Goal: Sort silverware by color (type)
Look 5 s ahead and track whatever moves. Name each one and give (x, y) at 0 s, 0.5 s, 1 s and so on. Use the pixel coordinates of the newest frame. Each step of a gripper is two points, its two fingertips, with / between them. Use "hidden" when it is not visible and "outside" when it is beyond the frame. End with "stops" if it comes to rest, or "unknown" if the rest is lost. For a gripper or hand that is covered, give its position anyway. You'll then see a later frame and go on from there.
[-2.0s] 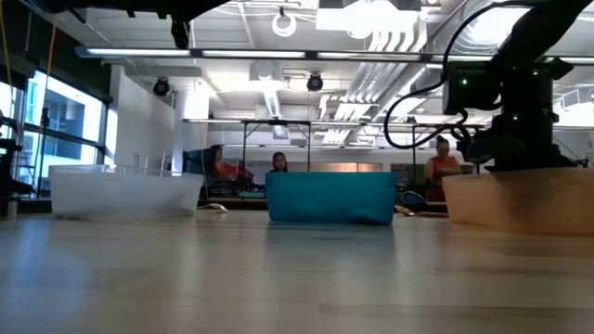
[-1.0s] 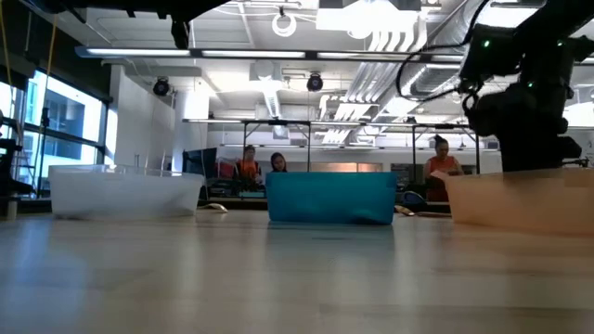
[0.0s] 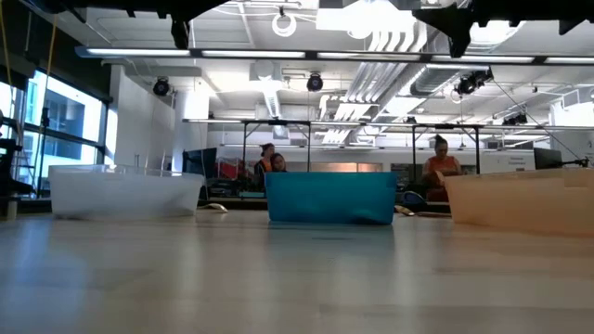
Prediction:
robot's right gripper: outside/(412, 13) outside/(397, 16) outside/(343, 0) outside outside outside outside outside outside outside (365, 78)/(365, 78)

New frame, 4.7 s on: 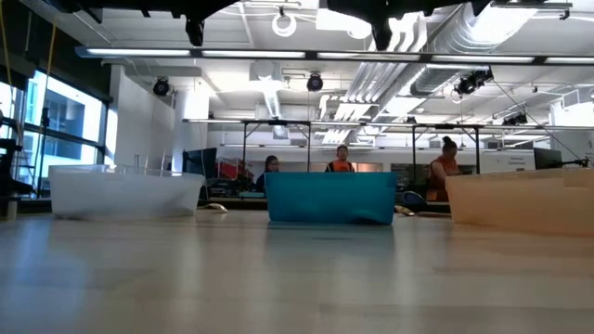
robot's right gripper: (328, 8)/(328, 8) (394, 108)/(394, 108) (423, 167)/(423, 167) (421, 204)/(430, 204) (413, 210)/(424, 210) (411, 210)/(422, 211) (412, 211)/(421, 210) (415, 211)/(422, 211) (423, 220)/(431, 219) stops

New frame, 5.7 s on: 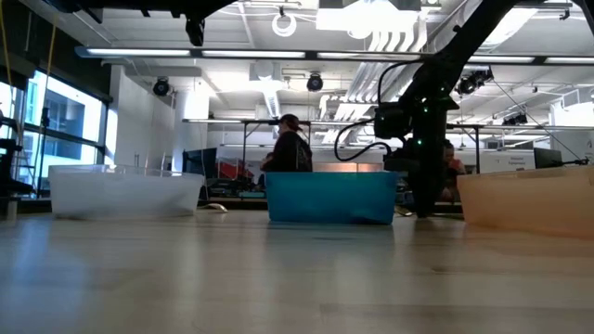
gold metal utensil: (423, 213) (413, 178) (395, 96) (370, 38) (354, 4) (355, 4) (381, 19) (455, 80) (480, 88) (505, 95) (535, 138)
robot's right gripper: (424, 218)/(424, 218) (411, 180)/(411, 180) (387, 93)/(387, 93) outside outside outside outside (433, 79)/(433, 79) (438, 82)/(438, 82) (459, 89)/(459, 89) (520, 136)/(520, 136)

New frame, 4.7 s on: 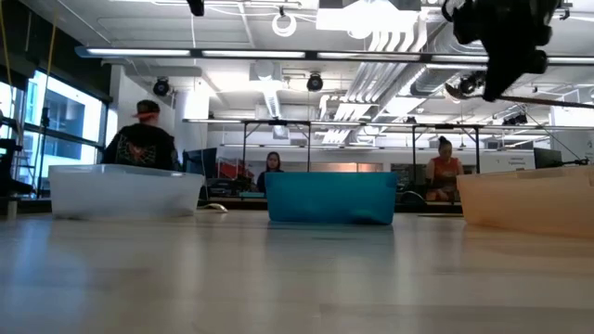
gold metal utensil: (515, 98) (548, 165) (538, 176) (535, 188) (526, 207) (524, 212) hidden hidden hidden hidden hidden
robot's right gripper: (486, 102)/(486, 102) (533, 168)/(533, 168) (522, 178)/(522, 178) (524, 191)/(524, 191) (512, 214)/(512, 214) (512, 220)/(512, 220) (513, 220)/(516, 220) (536, 213)/(541, 213) (493, 123)/(496, 126) outside/(407, 13) outside

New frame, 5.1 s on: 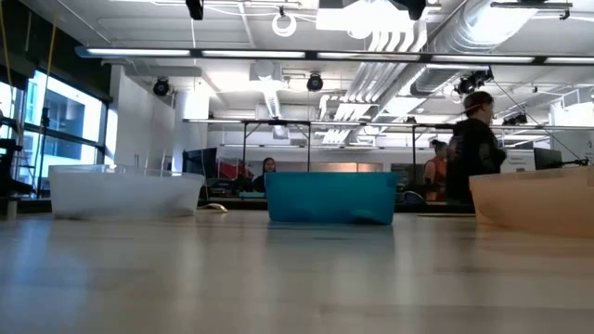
robot's left gripper: outside outside outside outside outside outside outside outside (248, 40)/(250, 35) (210, 140)/(222, 131) (207, 163)/(219, 159)
robot's right gripper: outside outside outside outside outside outside outside outside outside outside (374, 1)/(374, 1)

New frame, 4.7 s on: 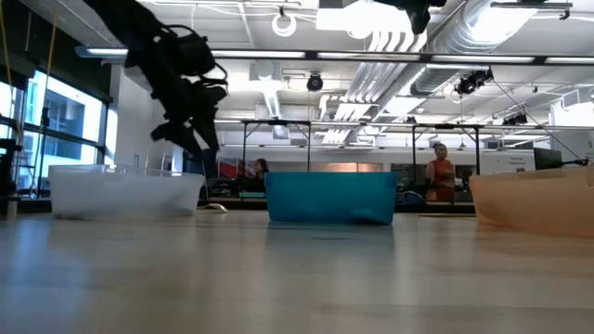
shiny metal utensil: (204, 208) (204, 208) (204, 208) (204, 208) (203, 208) (210, 187) (224, 151) (238, 116) hidden hidden hidden
robot's left gripper: (203, 156)/(216, 149) (207, 176)/(219, 172) (199, 197)/(208, 196) (198, 208)/(206, 208) (201, 208)/(204, 208) (202, 208)/(202, 208) (215, 187)/(215, 187) (248, 112)/(248, 112) (256, 29)/(256, 29) outside outside
robot's right gripper: outside (376, 7)/(376, 7) (377, 9)/(377, 9) (376, 11)/(376, 11) (376, 11)/(376, 11) (376, 11)/(376, 11) (376, 12)/(376, 12) (376, 11)/(376, 11) (377, 7)/(377, 7) outside outside

